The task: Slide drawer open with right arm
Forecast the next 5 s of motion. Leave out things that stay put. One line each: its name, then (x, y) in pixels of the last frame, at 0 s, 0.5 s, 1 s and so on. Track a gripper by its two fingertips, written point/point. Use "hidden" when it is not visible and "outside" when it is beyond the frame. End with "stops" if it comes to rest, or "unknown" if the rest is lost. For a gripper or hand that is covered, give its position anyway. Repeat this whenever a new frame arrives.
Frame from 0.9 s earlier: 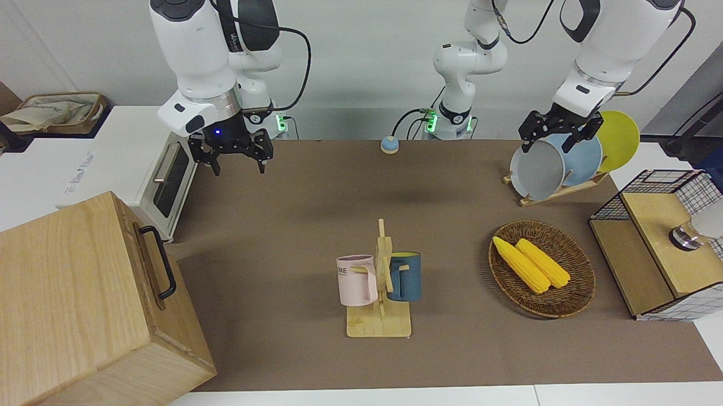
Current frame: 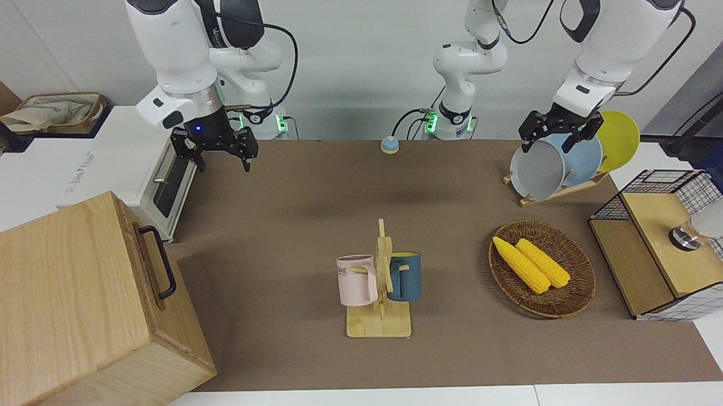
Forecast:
robot's right gripper: (206, 169)/(247, 169) (200, 170)/(241, 170) (197, 169)/(240, 170) (206, 161)/(250, 168) (233, 160)/(272, 174) (232, 173)/(262, 193) (212, 207)/(237, 225) (181, 238)/(202, 254) (161, 248)/(179, 263) (153, 257)/(162, 264) (154, 260)/(159, 263)

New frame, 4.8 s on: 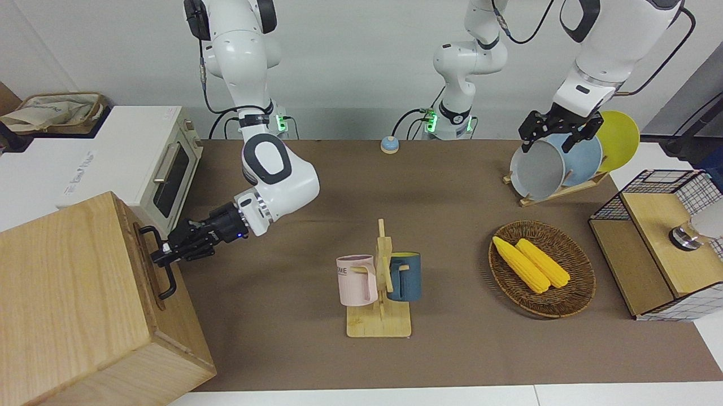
wooden drawer with black handle: (90, 303) (108, 296) (128, 287) (163, 270) (205, 250) stops
small green packet: hidden hidden (160, 253) (198, 236) (242, 216) stops
robot's right gripper: (154, 260)/(159, 263) (157, 259)/(161, 262) (198, 240)/(201, 244) (266, 209)/(267, 213) (280, 204)/(281, 208) (283, 199)/(286, 209) (285, 190)/(293, 212) (293, 181)/(313, 200) (280, 154)/(312, 171) (247, 146)/(286, 159) (209, 159)/(251, 166)

